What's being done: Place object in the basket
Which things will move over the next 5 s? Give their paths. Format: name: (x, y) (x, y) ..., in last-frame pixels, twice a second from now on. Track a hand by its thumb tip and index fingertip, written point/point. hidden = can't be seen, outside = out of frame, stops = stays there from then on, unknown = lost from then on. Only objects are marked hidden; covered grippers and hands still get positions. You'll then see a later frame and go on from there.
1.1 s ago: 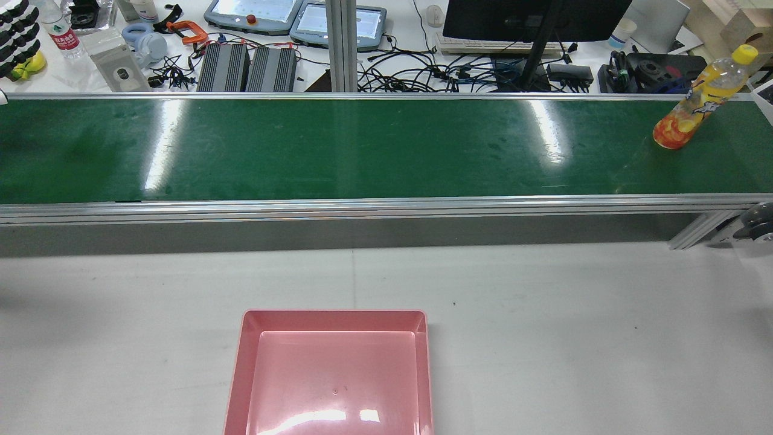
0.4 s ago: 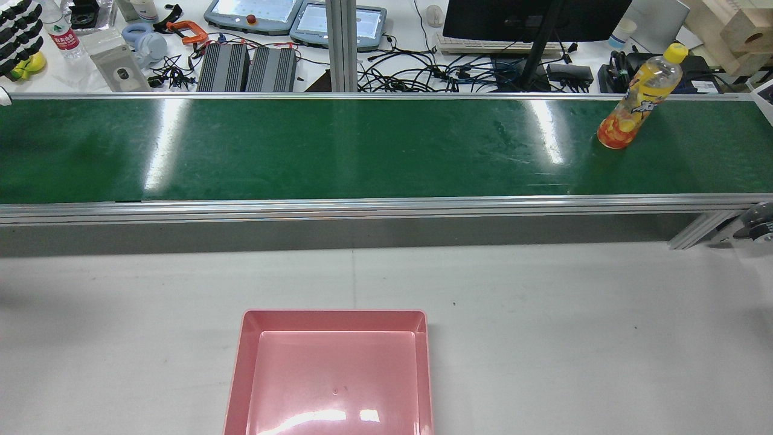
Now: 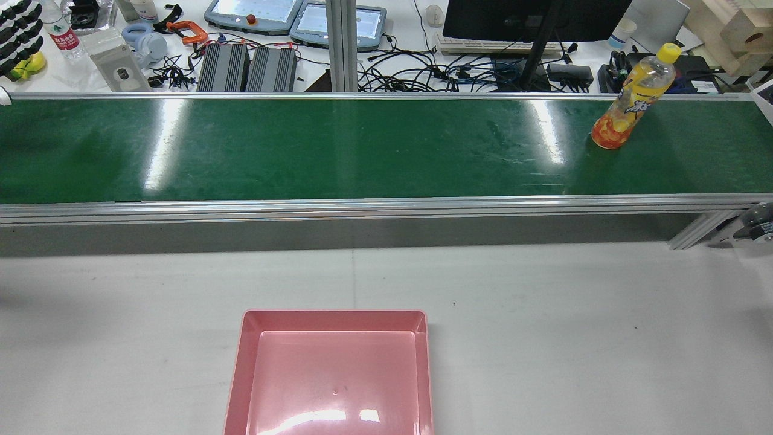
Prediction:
juice bottle with yellow cap: (633, 99) (584, 98) (560, 98) (525, 97) (490, 97) (455, 97) (423, 97) (387, 96) (350, 95) (312, 95) (262, 94)
five-fingered robot hand: (10, 101)/(29, 2) (11, 99)/(33, 2) (17, 100)/(41, 1) (18, 100)/(42, 1) (20, 100)/(43, 1) (20, 101)/(43, 1) (20, 102)/(40, 3) (20, 103)/(39, 4) (46, 114)/(61, 18) (88, 129)/(97, 34) (108, 131)/(110, 27)

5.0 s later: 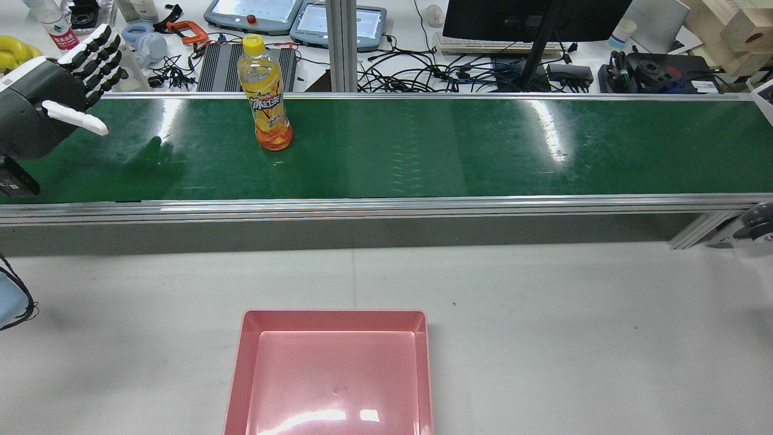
juice bottle with yellow cap: (265, 94) (237, 94) (183, 93) (149, 97) (128, 98) (133, 97) (158, 122) (208, 190) (246, 260) (274, 312) (302, 356)
five-fingered robot hand: (106, 130)/(108, 27) (127, 135)/(132, 34) (154, 120)/(167, 27) (151, 106)/(160, 64) (148, 95)/(154, 85) (154, 93)/(162, 84) (180, 121)/(190, 111) (231, 198)/(241, 187) (272, 272)/(282, 251) (300, 340)/(312, 301) (322, 409)/(340, 345)

